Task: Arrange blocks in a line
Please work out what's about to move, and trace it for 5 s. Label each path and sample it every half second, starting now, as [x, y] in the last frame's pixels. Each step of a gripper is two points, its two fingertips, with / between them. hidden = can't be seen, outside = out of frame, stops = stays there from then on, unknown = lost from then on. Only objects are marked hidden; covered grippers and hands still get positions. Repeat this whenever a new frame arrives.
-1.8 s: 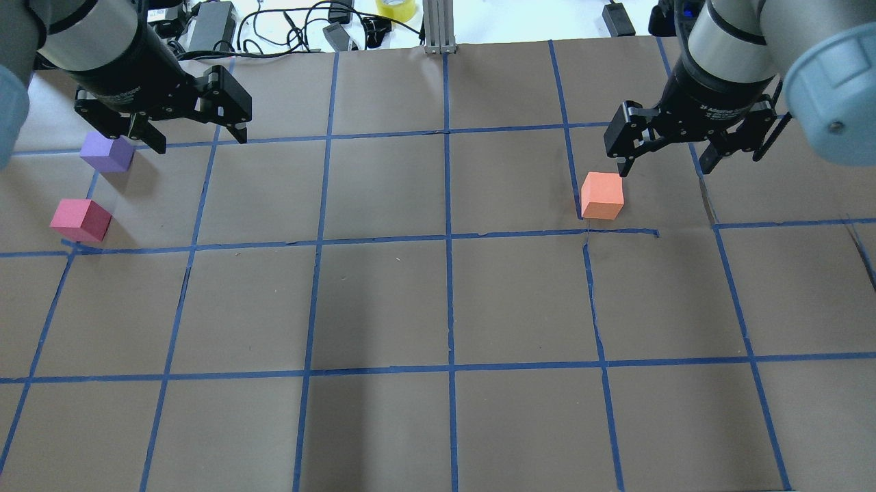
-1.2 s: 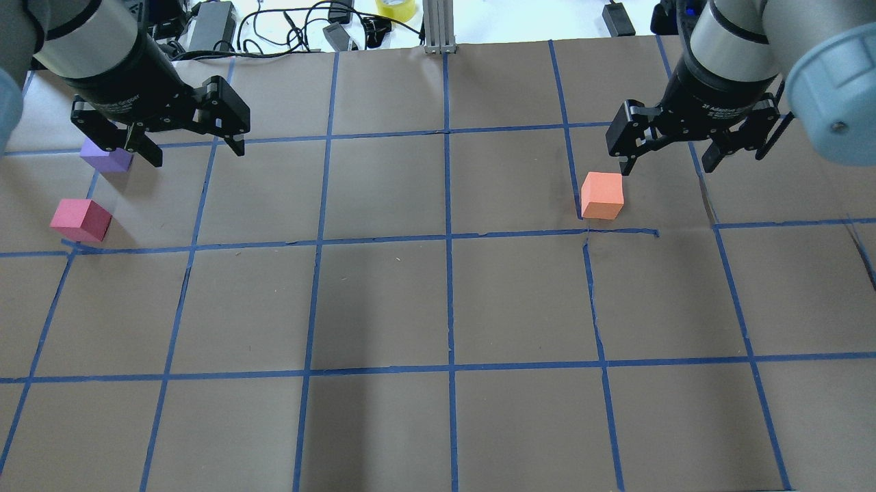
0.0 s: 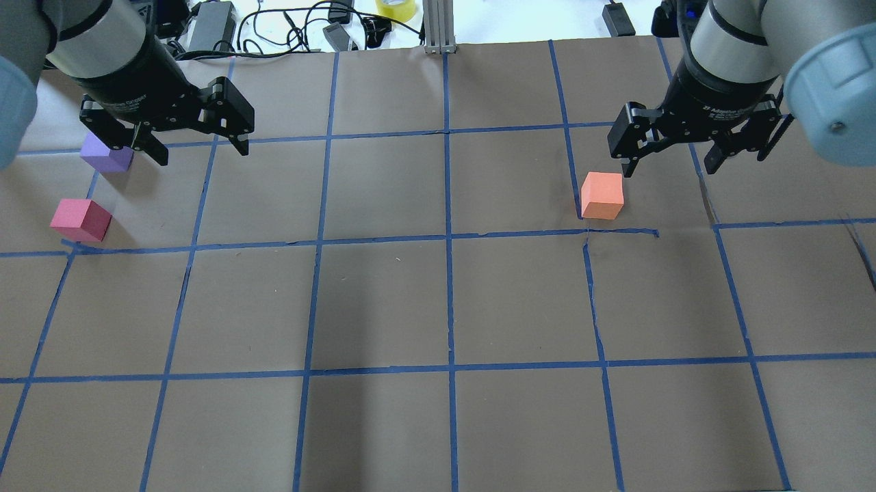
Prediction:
orange block: [602, 195] [602, 195] [602, 195] [602, 195] [602, 195] [602, 195] [602, 195] [600, 194] [572, 183] [515, 184] [462, 195]
robot's right gripper: [628, 169]/[704, 166] [623, 174]/[697, 172] [615, 171]/[684, 169] [594, 172]/[653, 170] [579, 174]/[630, 177] [588, 183]/[637, 189] [585, 194]/[633, 200] [583, 199]/[618, 204] [569, 183]/[599, 187] [500, 186]/[530, 184] [444, 208]/[473, 204]

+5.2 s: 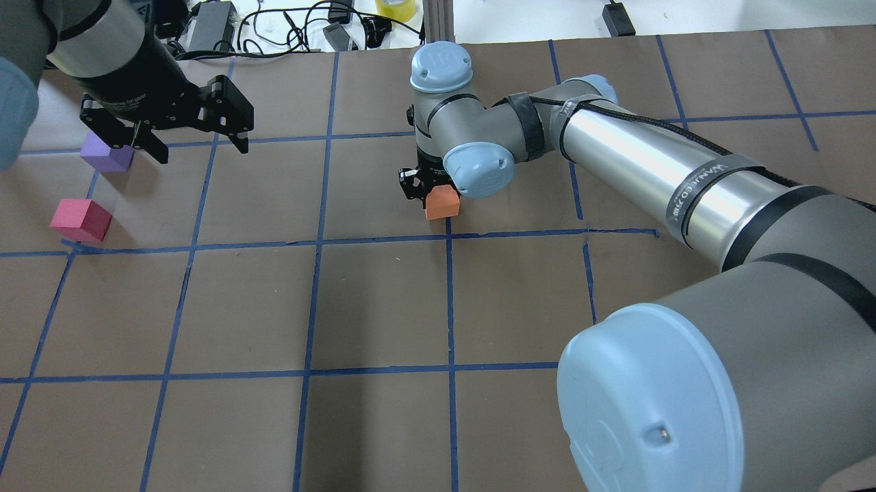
orange block: [441, 197] [431, 200] [424, 205] [420, 208] [420, 208] [420, 208] [420, 208] [420, 208] [420, 208] [414, 202] [380, 177]
robot's left gripper: [171, 158]/[244, 148] [171, 159]/[244, 149] [173, 162]/[245, 151] [192, 165]/[262, 151] [234, 162]/[296, 145] [333, 160]/[387, 145] [386, 188]/[435, 177] [401, 207]/[446, 197] [401, 212]/[445, 203] [407, 204]/[432, 199] [368, 173]/[394, 169]
robot's right gripper: [430, 204]/[458, 201] [413, 211]/[441, 209] [405, 215]/[442, 214] [408, 188]/[458, 189] [478, 145]/[537, 147] [574, 140]/[642, 137] [606, 141]/[676, 139] [608, 138]/[680, 137] [608, 158]/[681, 158] stops

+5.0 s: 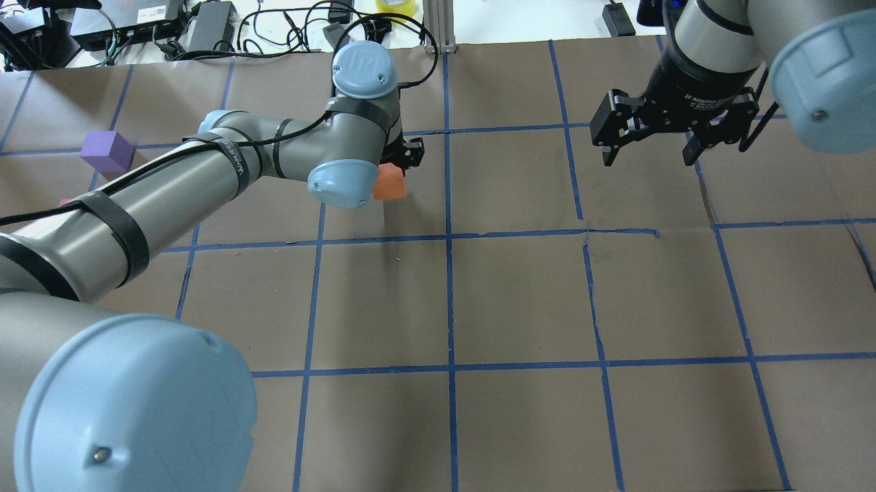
orange block: [387, 179] [305, 152] [224, 144] [152, 153] [102, 158] [85, 156] [80, 162] [82, 169] [86, 176] [91, 185] [92, 191]
robot's left gripper: [376, 177]/[401, 173] [295, 149]/[322, 147] [209, 136]/[237, 136] [125, 145]/[153, 148] [74, 149]/[99, 152] [71, 147]/[96, 149] [78, 157]/[102, 159] [78, 167]/[102, 168] [83, 173]/[106, 174] [89, 184]/[112, 184] [93, 191]/[115, 191]

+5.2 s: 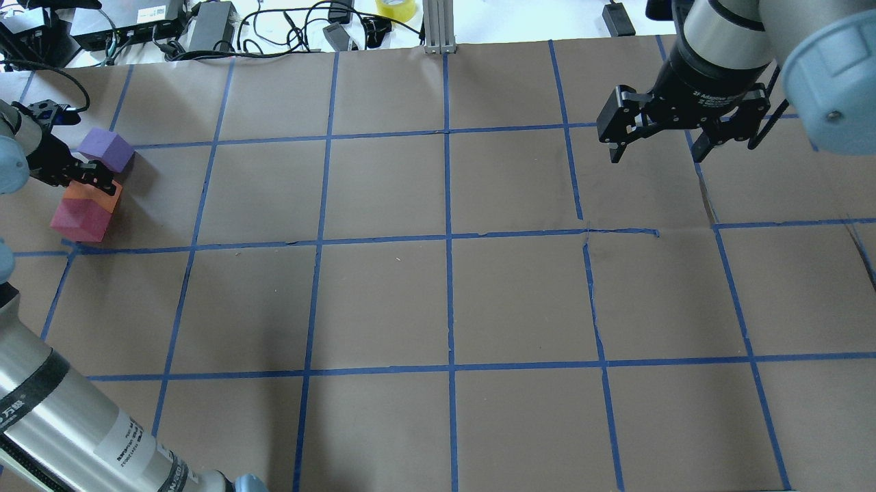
robot's left gripper: [91, 191]/[114, 191] [86, 192]/[108, 192] [86, 189]/[108, 189] [87, 187]/[110, 187] [92, 186]/[114, 186] [92, 187]/[114, 187] [78, 180]/[118, 179] [48, 159]/[92, 161] outside/[30, 157] outside outside/[68, 154]

